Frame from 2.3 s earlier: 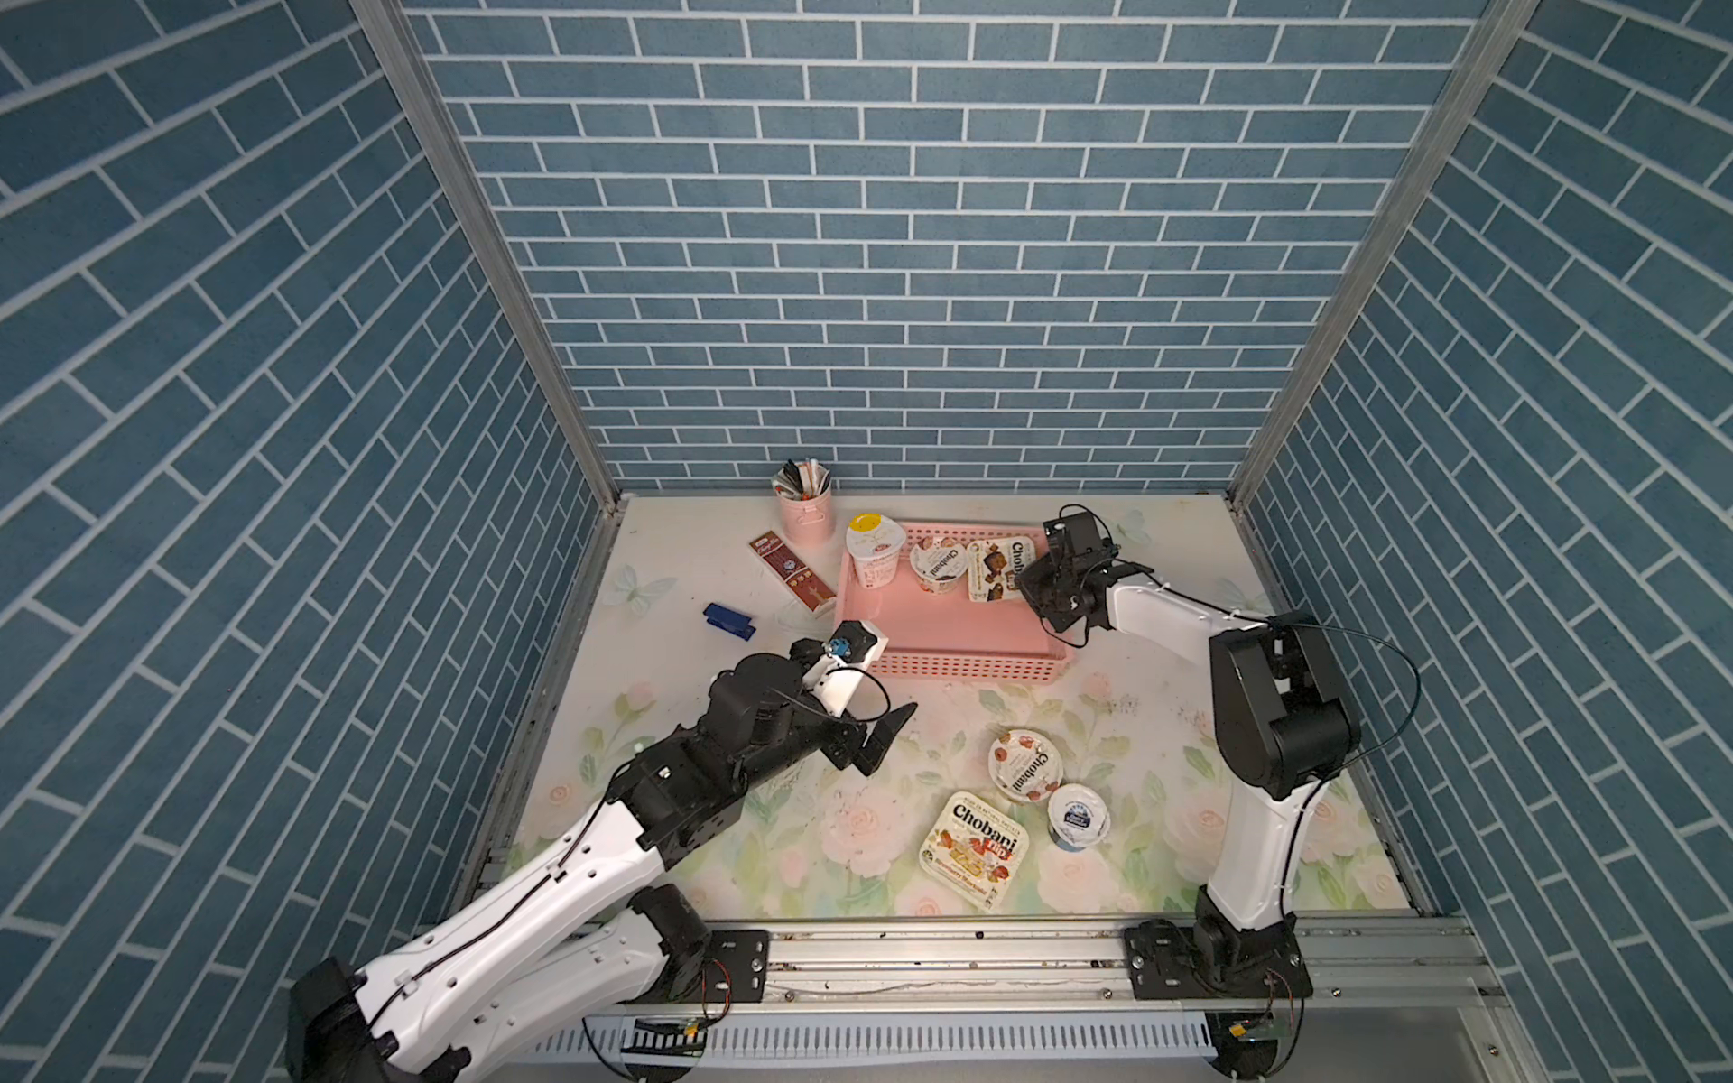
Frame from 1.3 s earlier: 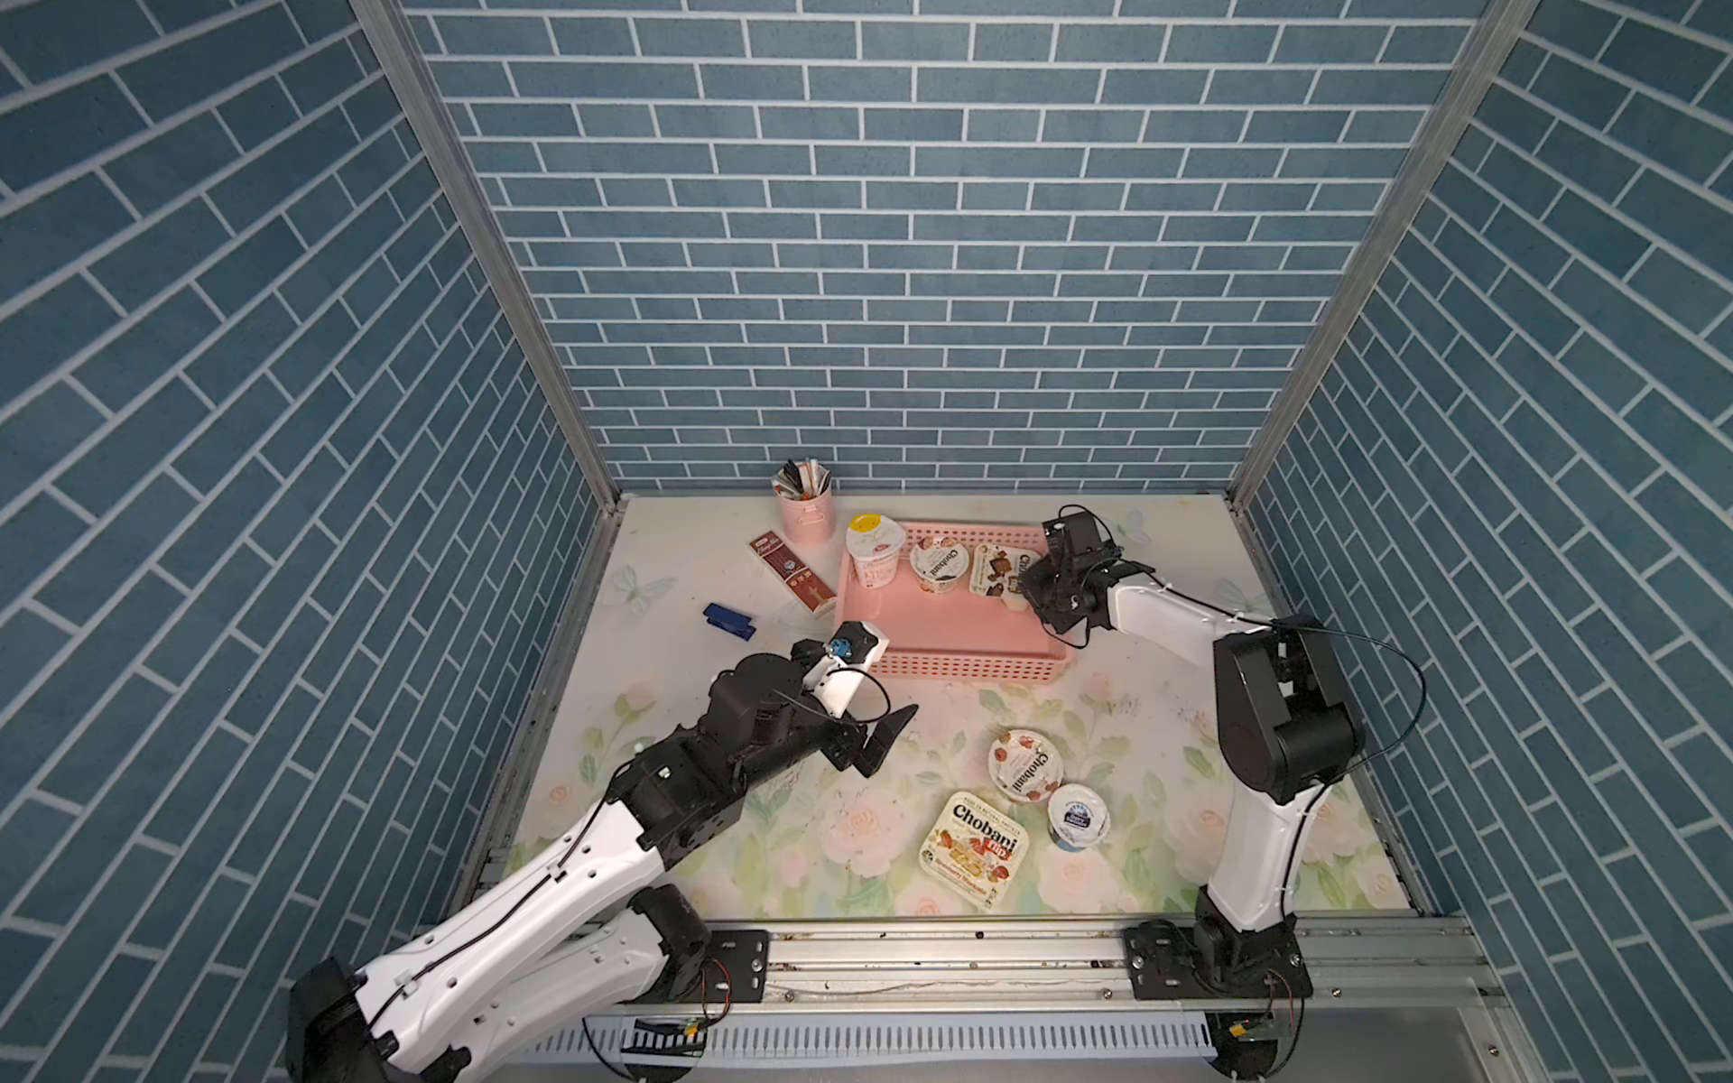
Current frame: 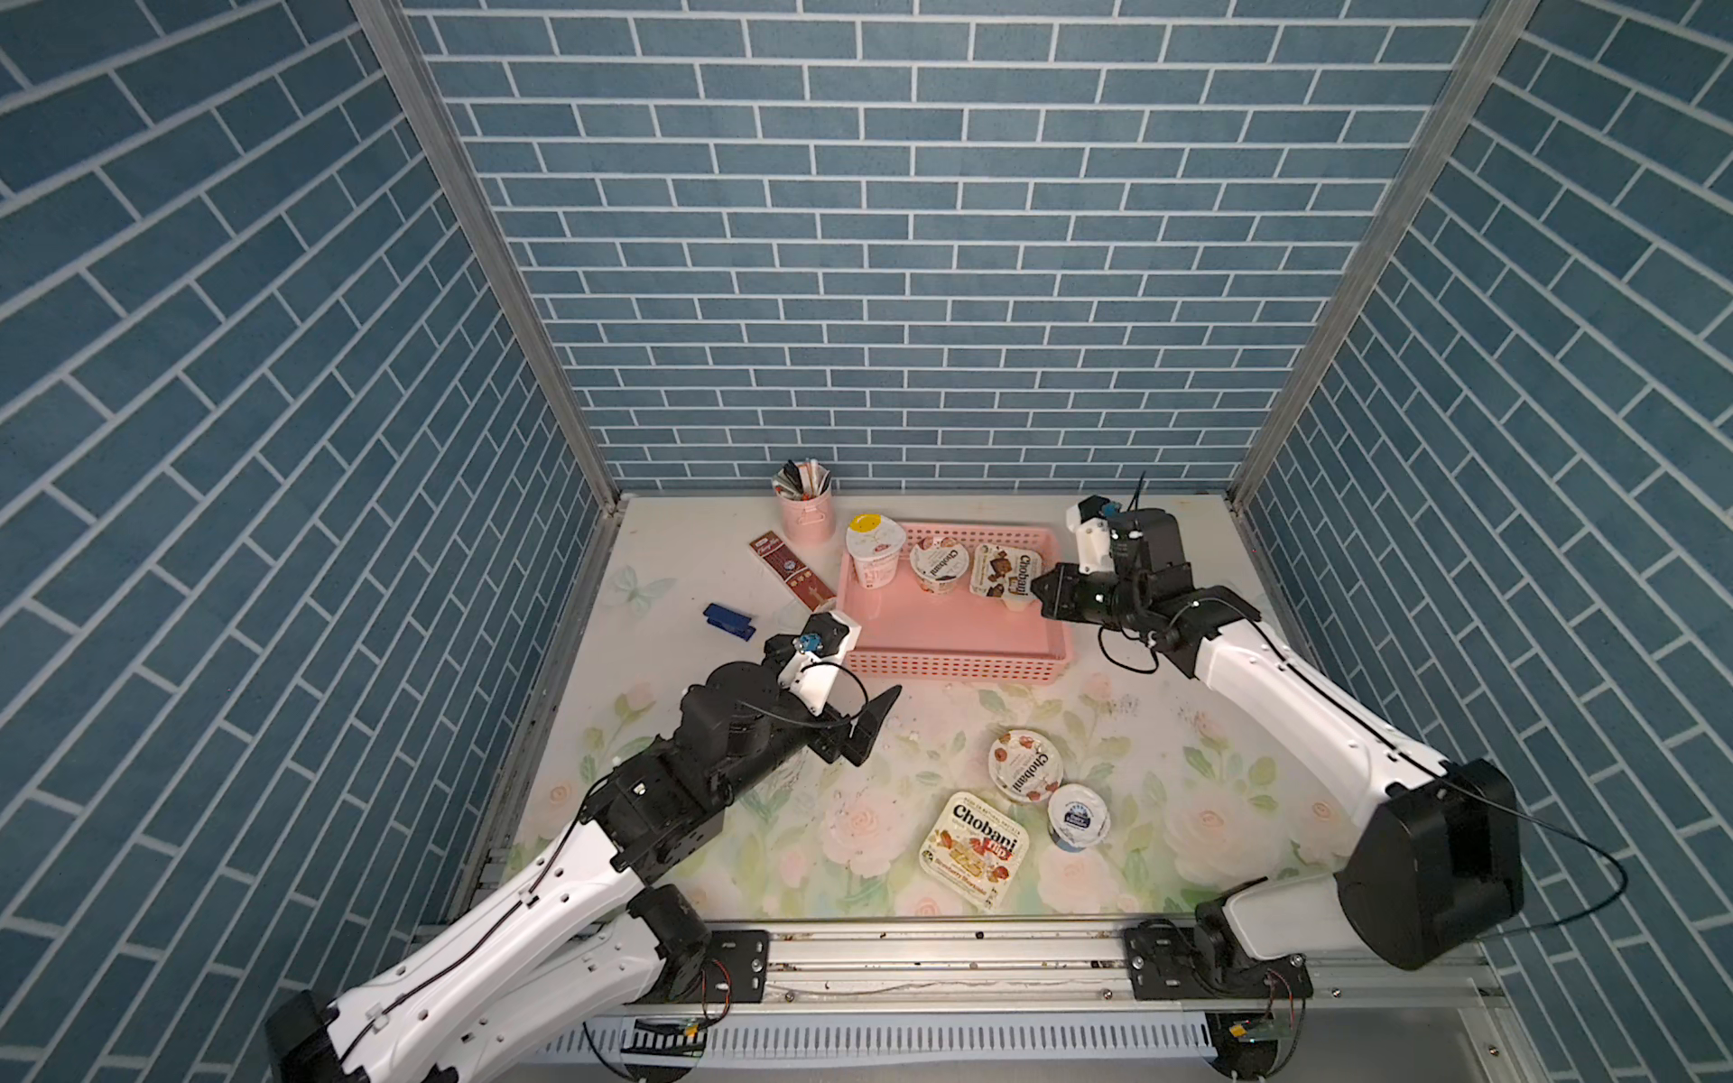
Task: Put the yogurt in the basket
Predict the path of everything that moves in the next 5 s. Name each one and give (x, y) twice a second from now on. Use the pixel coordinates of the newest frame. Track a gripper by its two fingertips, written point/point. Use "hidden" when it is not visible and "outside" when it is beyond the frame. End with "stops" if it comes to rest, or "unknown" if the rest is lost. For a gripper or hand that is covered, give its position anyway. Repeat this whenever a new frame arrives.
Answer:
square strawberry Chobani yogurt: (975, 847) (975, 847) (975, 847) (975, 847) (975, 847) (973, 846) (968, 844) (964, 841) (964, 839) (964, 831) (961, 804)
robot's left gripper: (834, 639)/(899, 690) (830, 616)/(900, 657) (832, 611)/(903, 647) (818, 608)/(893, 640) stops
robot's right gripper: (1032, 586)/(1033, 586) (1042, 708)/(1042, 708) (1030, 762)/(1041, 761) (1013, 846)/(1025, 844) (1003, 883)/(1023, 883) (1013, 873)/(1034, 879) (1001, 863)/(1017, 868) (999, 856)/(1010, 859) (998, 849)/(1005, 851) (1004, 839)/(1005, 840) (1002, 805)/(1003, 805)

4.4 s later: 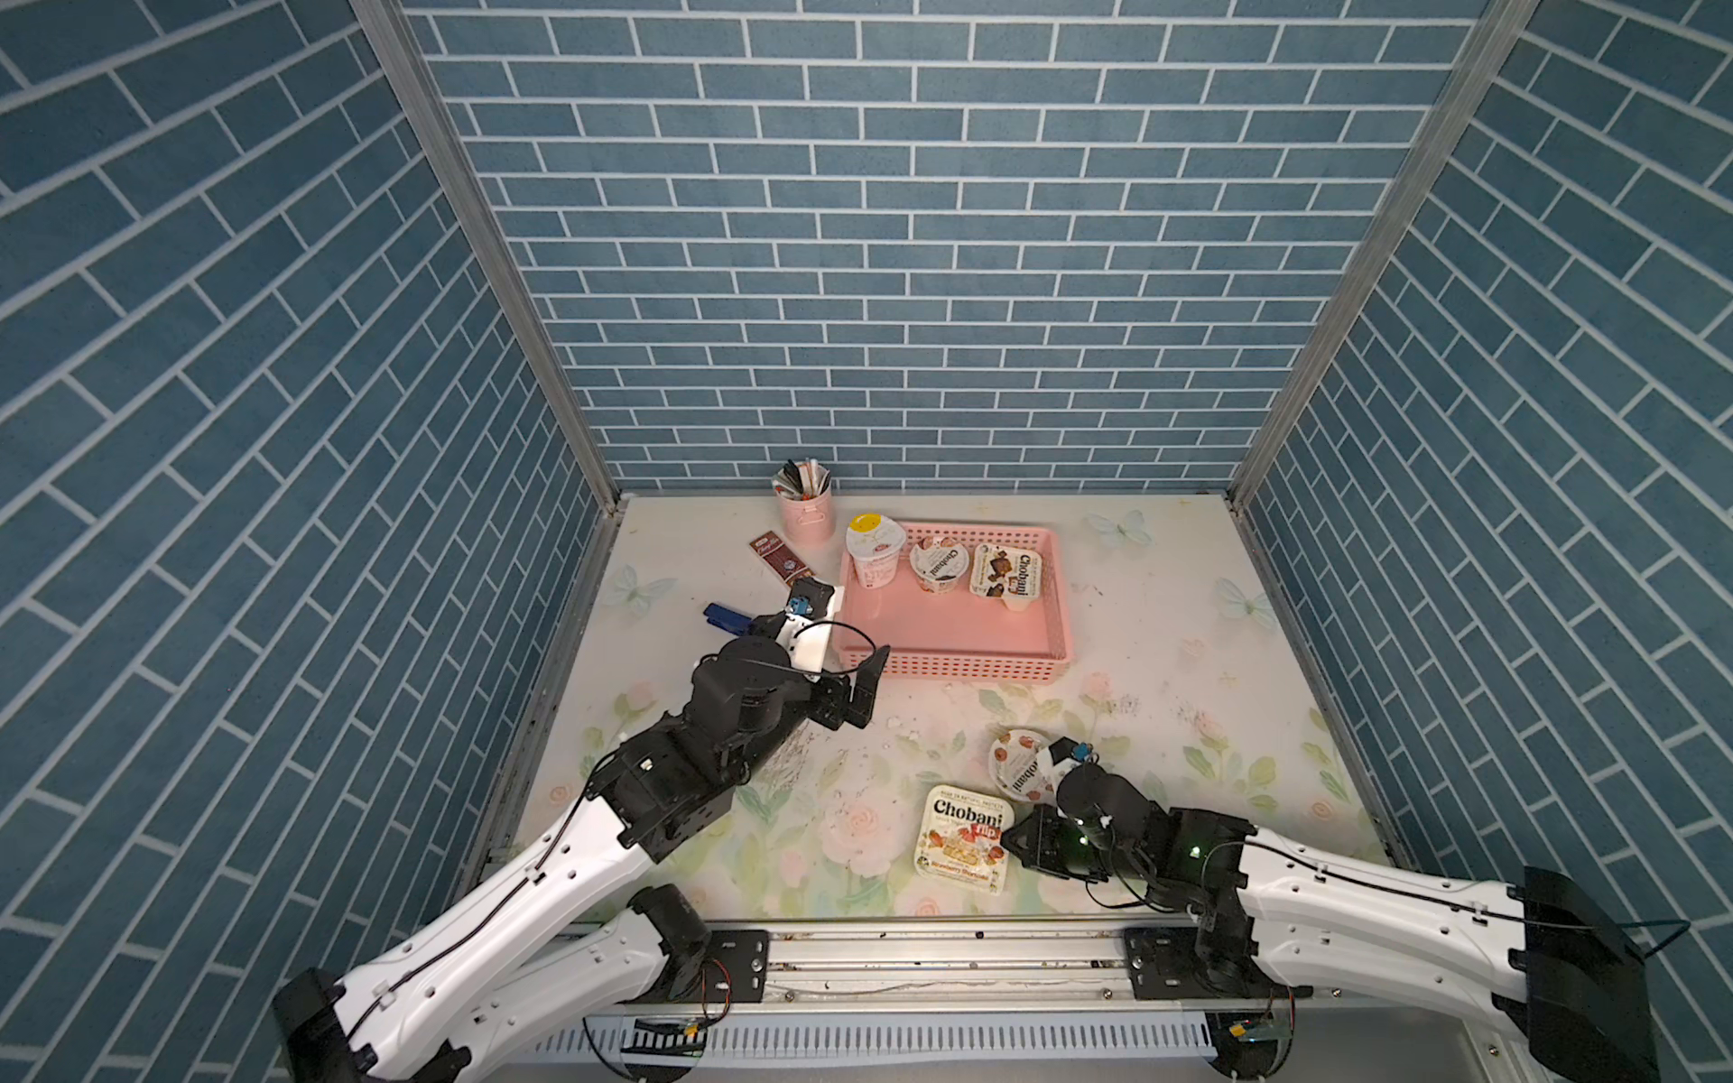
square strawberry Chobani yogurt: (964, 837) (962, 810) (970, 754) (954, 696) (941, 638) (922, 618) (908, 607) (902, 608) stops
robot's right gripper: (1003, 841)/(1005, 841) (1000, 811)/(1002, 812) (1012, 769)/(1013, 770) (994, 689)/(995, 689) (981, 627)/(982, 628) (956, 607)/(957, 608) (941, 597)/(943, 597) (930, 591)/(931, 591) (925, 595)/(926, 595) (924, 607)/(925, 607) (924, 613)/(925, 613)

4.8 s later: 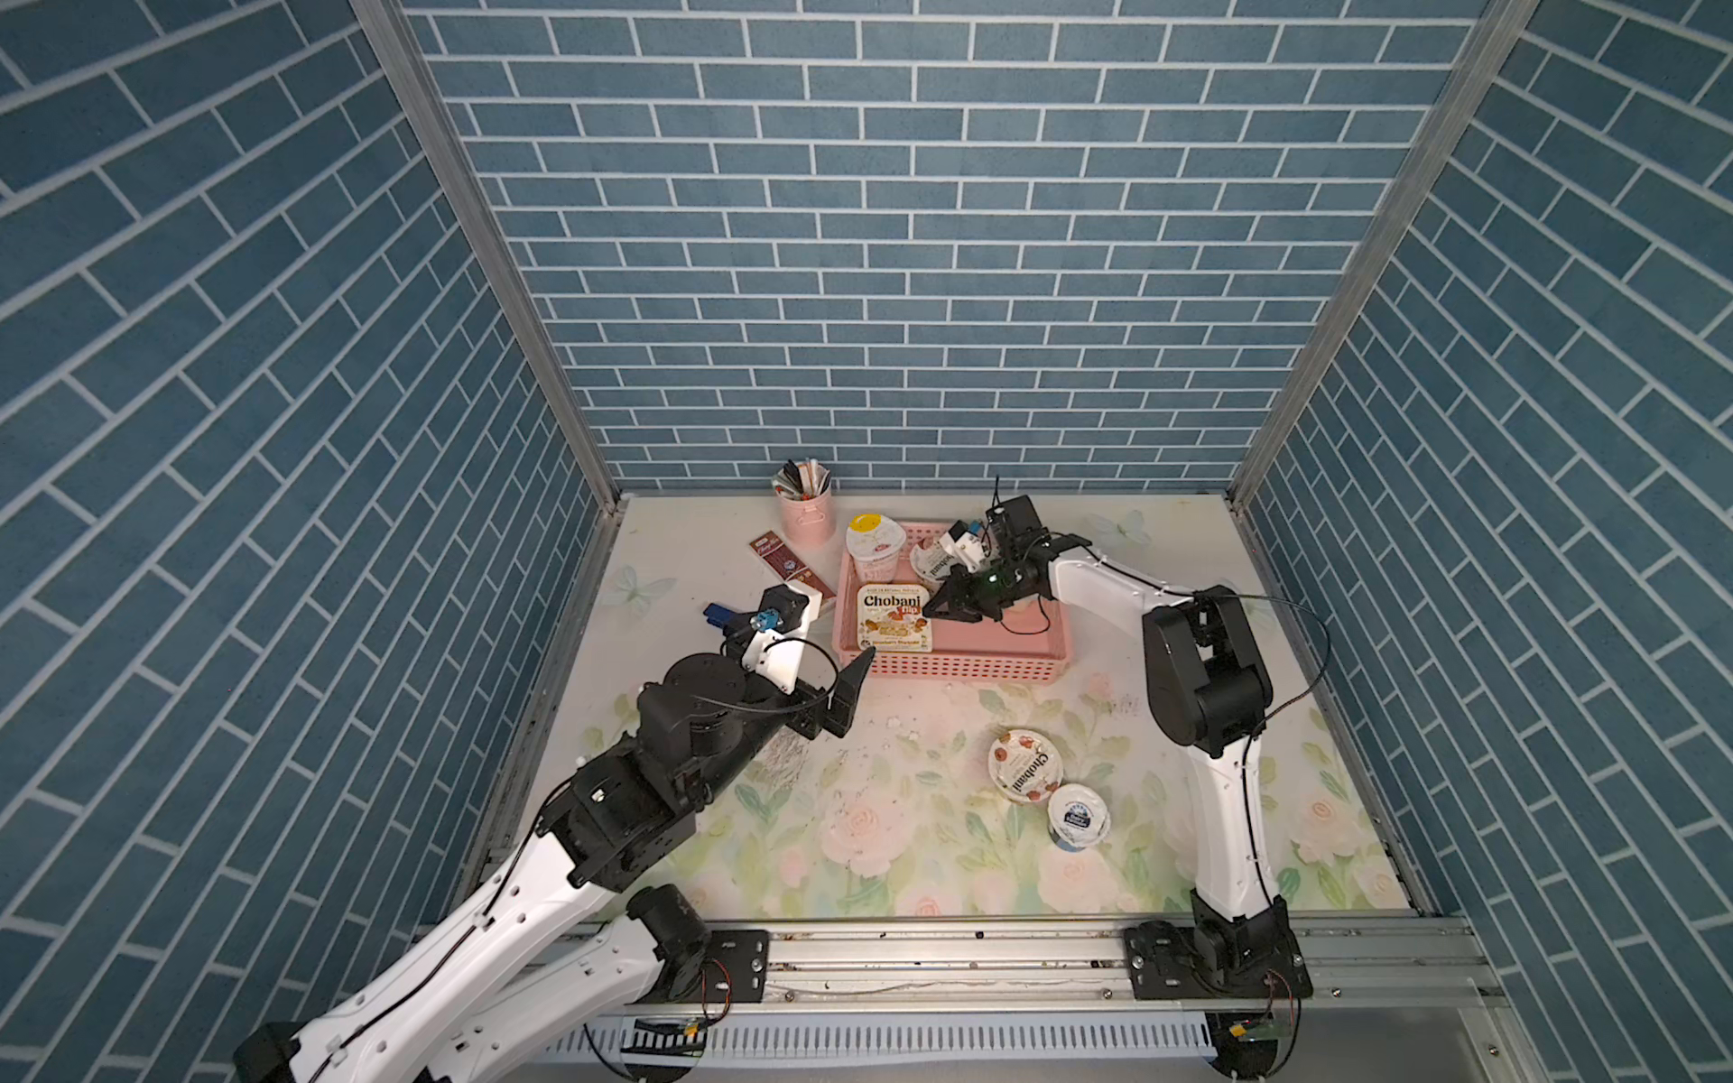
robot's left gripper: (797, 610)/(873, 652) (795, 612)/(870, 655) (795, 613)/(870, 655) (794, 616)/(869, 658) (793, 616)/(868, 658) (793, 616)/(868, 658) (796, 617)/(871, 658) (814, 615)/(886, 659) (828, 615)/(898, 661) (856, 630)/(918, 683) (866, 634)/(925, 690)
robot's right gripper: (925, 611)/(926, 612) (925, 619)/(926, 620) (916, 615)/(918, 615) (913, 616)/(914, 617) (910, 616)/(917, 619) (905, 614)/(920, 620) (935, 592)/(952, 594) (997, 642)/(1008, 643) (1048, 705)/(1057, 706) (1055, 739)/(1064, 740) (1056, 746)/(1064, 747)

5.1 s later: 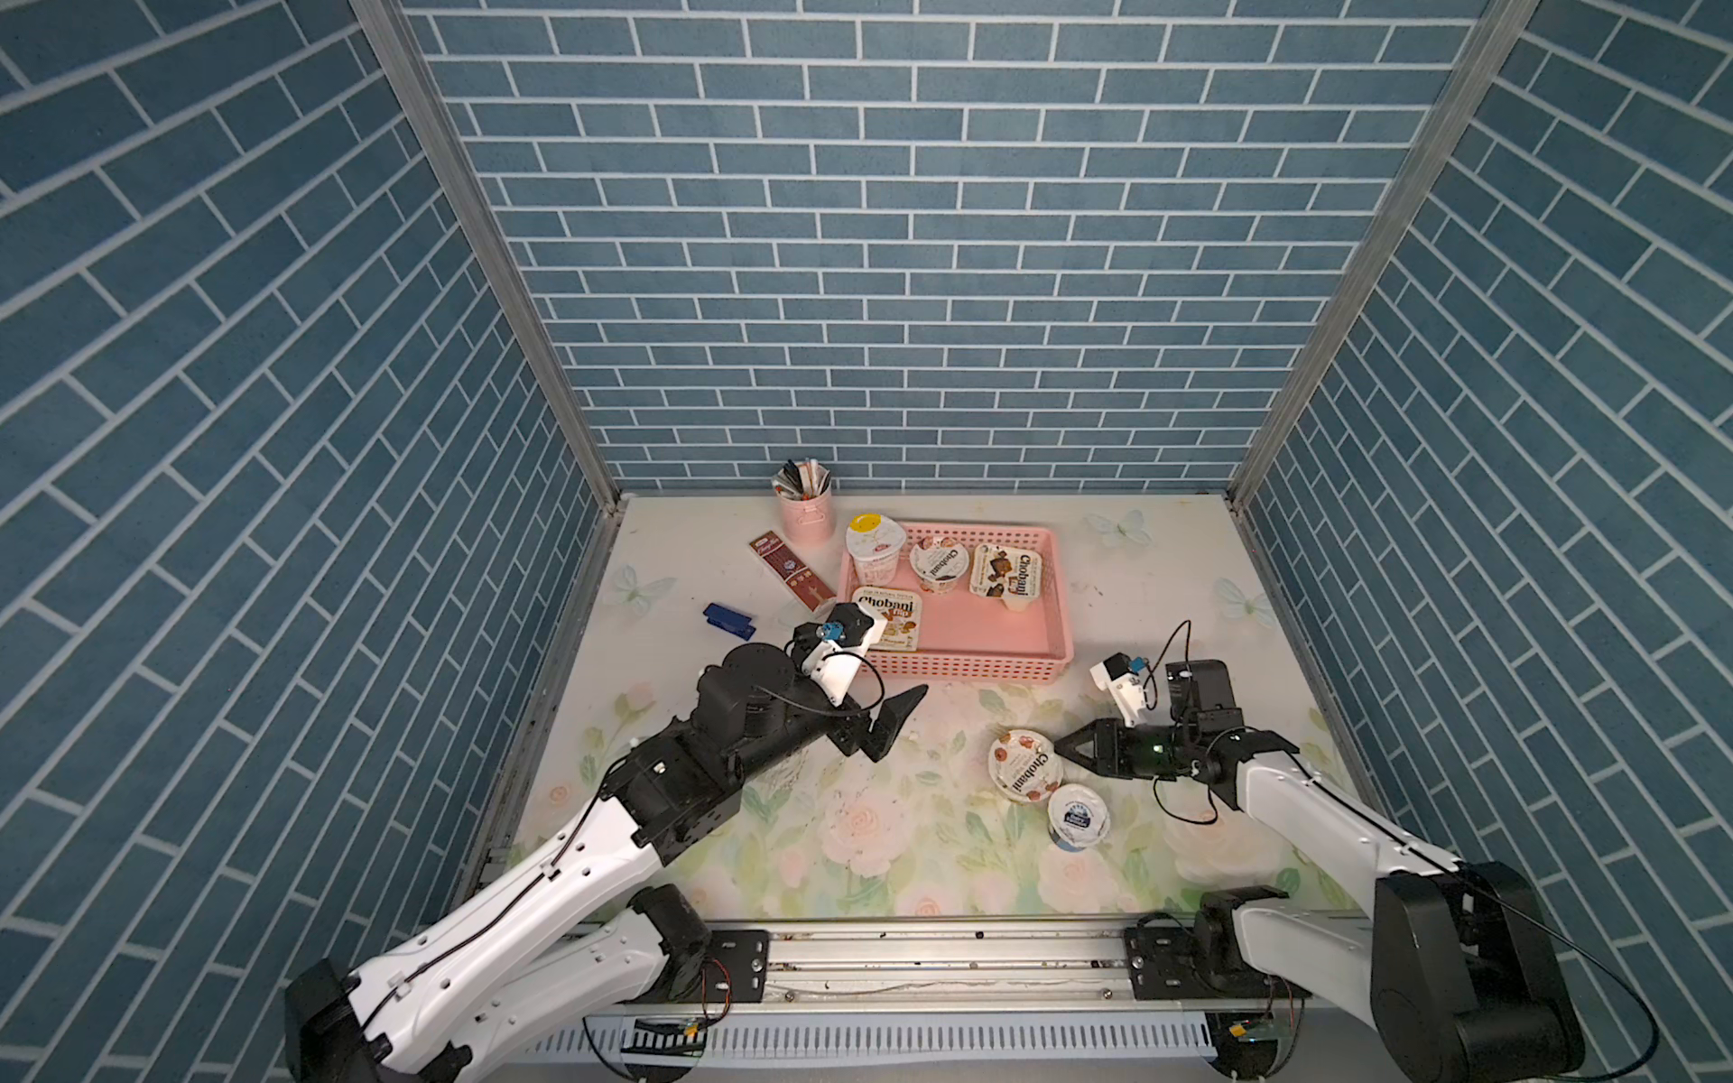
round Chobani yogurt cup: (1026, 764) (1026, 764) (1026, 764) (1025, 767) (1025, 767) (1026, 756) (1038, 740) (1042, 732) (1045, 729) (1054, 727) (1070, 731)
robot's right gripper: (1056, 747)/(1064, 748) (1056, 750)/(1063, 751) (1055, 754)/(1061, 755) (1056, 756)/(1057, 756) (1055, 755)/(1055, 756) (1056, 732)/(1056, 732) (1057, 708)/(1057, 708) (1057, 709)/(1058, 709) (1053, 707)/(1062, 708) (1064, 676)/(1080, 672) (1061, 699)/(1072, 689)

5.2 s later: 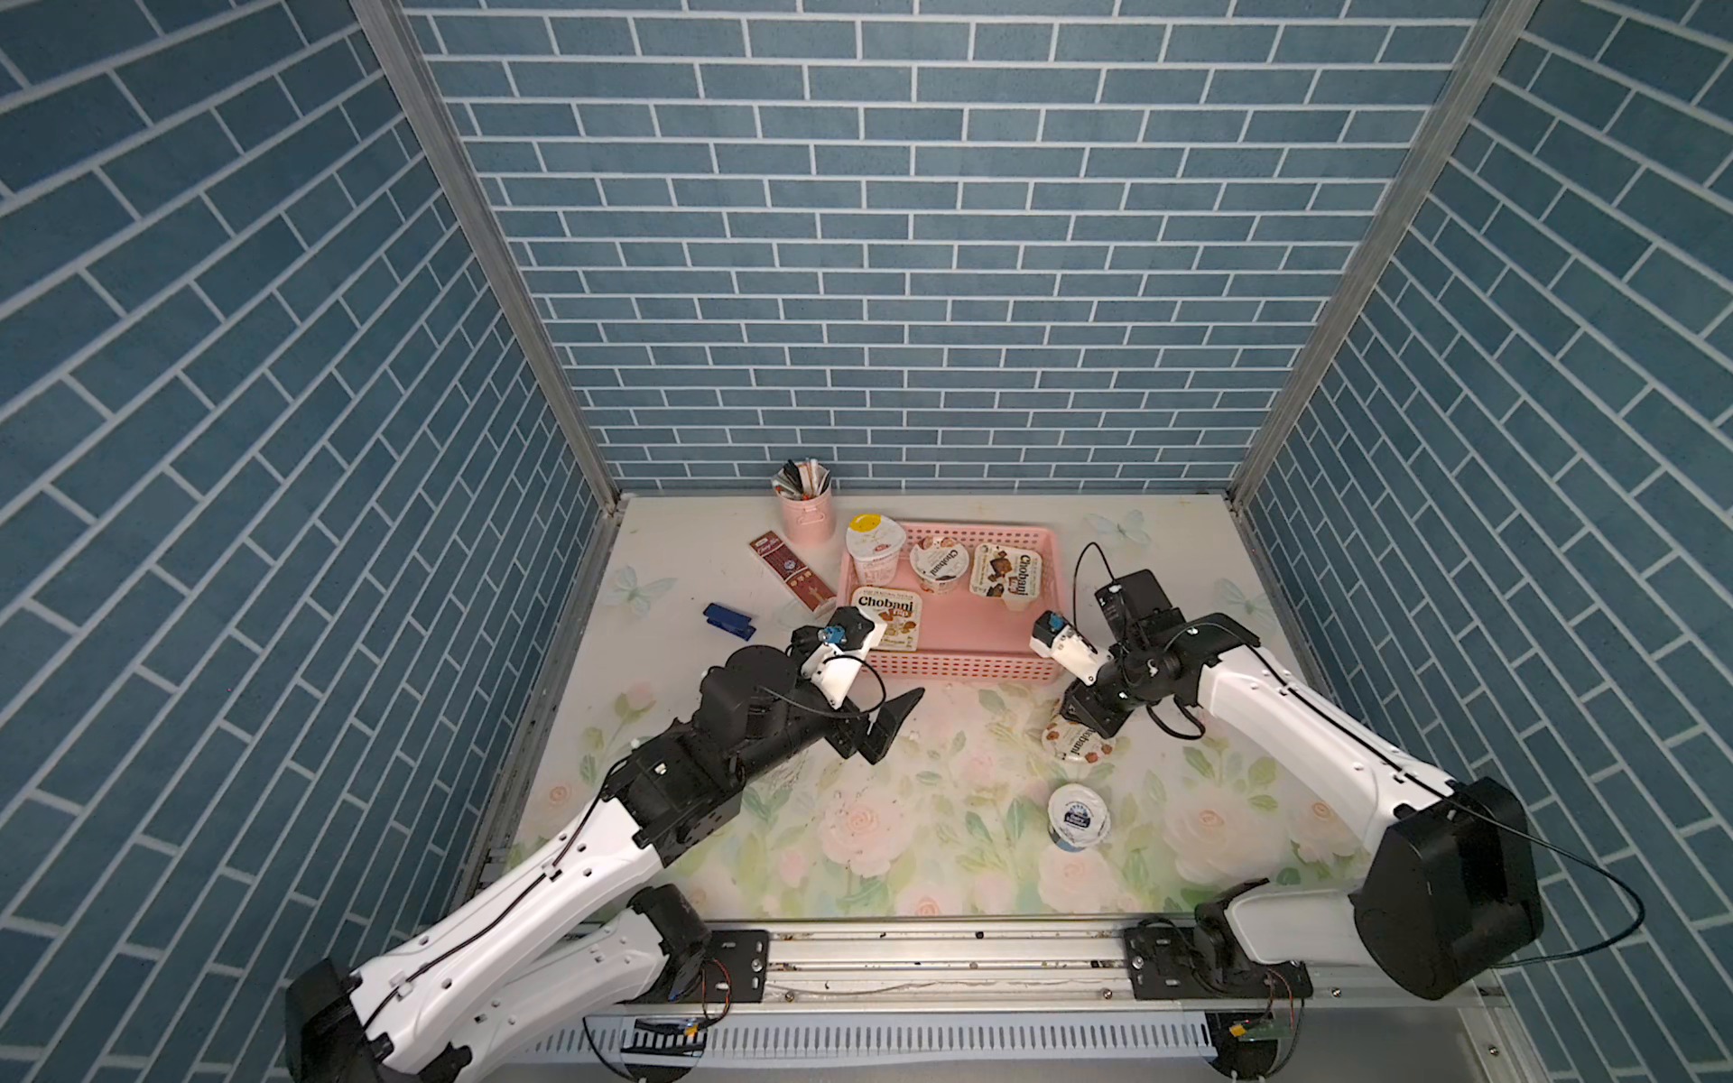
round Chobani yogurt cup: (1078, 734) (1098, 736) (1118, 735) (1145, 714) (1173, 685) hidden hidden hidden hidden hidden hidden
robot's left gripper: (863, 637)/(922, 693) (866, 639)/(924, 695) (868, 642)/(925, 697) (867, 644)/(924, 700) (867, 645)/(924, 700) (858, 641)/(917, 695) (861, 645)/(920, 698) (863, 641)/(922, 695) (881, 643)/(937, 699) (896, 650)/(948, 706) (896, 649)/(949, 704)
robot's right gripper: (1064, 714)/(1073, 703) (1084, 723)/(1093, 711) (1105, 739)/(1113, 728) (1114, 707)/(1123, 697) (1192, 639)/(1201, 637) (1179, 630)/(1187, 630) (1183, 623)/(1195, 622) (1228, 625)/(1243, 628) (1284, 686)/(1296, 694) (1347, 731)/(1360, 741) (1375, 743)/(1387, 755)

